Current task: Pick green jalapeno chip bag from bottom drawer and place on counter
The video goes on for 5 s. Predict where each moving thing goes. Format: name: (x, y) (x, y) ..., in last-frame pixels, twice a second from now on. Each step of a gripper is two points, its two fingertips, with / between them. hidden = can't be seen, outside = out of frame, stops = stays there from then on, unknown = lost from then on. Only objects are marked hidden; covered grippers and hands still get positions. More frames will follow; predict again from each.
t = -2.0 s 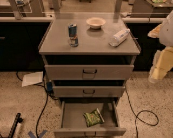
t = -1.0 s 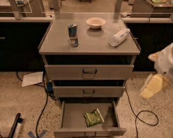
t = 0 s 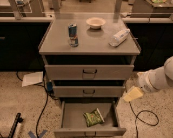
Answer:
robot gripper with yellow fingers: (124, 99)/(138, 74) (120, 103)/(135, 78) (111, 111)/(129, 91) (103, 114)/(122, 96) (100, 116)/(118, 98) (99, 119)/(116, 105) (98, 121)/(114, 112) (97, 122)/(113, 113) (97, 122)/(112, 115) (96, 123)/(110, 116) (93, 124)/(108, 116)

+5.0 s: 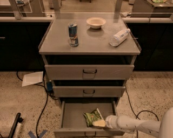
green jalapeno chip bag: (94, 118) (94, 118) (94, 118) (94, 118) (93, 118) (92, 118) (89, 119) (88, 120) (88, 120) (90, 119) (94, 118)
robot gripper with yellow fingers: (93, 124)/(108, 116) (90, 124)/(104, 116) (87, 123)/(101, 115) (86, 123)/(99, 115) (85, 124)/(98, 115) (85, 124)/(95, 116) (87, 123)/(91, 119) (87, 122)/(90, 119) (88, 122)/(90, 120) (90, 122)/(93, 119) (95, 121)/(98, 118)

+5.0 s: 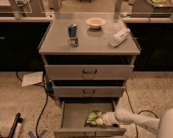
green jalapeno chip bag: (94, 118) (95, 117) (96, 113) (99, 110) (101, 106) (101, 100) (102, 90) (102, 81) (102, 78) (104, 70) (108, 52)
robot gripper with yellow fingers: (95, 121)/(98, 118) (96, 120)/(98, 117) (99, 118)/(101, 114) (102, 115)/(104, 111) (105, 112)/(106, 108) (106, 107)/(107, 102) (108, 97)/(109, 92) (108, 88)/(109, 83) (108, 85)/(109, 79) (110, 77)/(111, 71) (114, 61)/(116, 54)

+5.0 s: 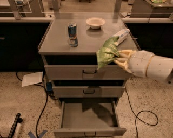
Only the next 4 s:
green jalapeno chip bag: (108, 52) (109, 39) (106, 33) (102, 31) (98, 29) (100, 31) (102, 31) (101, 32) (99, 35)
robot gripper with yellow fingers: (114, 61)/(116, 54) (113, 48)/(115, 42) (109, 41)/(112, 36) (104, 39)/(107, 34) (99, 36)/(102, 32) (102, 38)/(105, 33) (103, 38)/(106, 34) (102, 40)/(109, 32) (95, 45)/(117, 26)

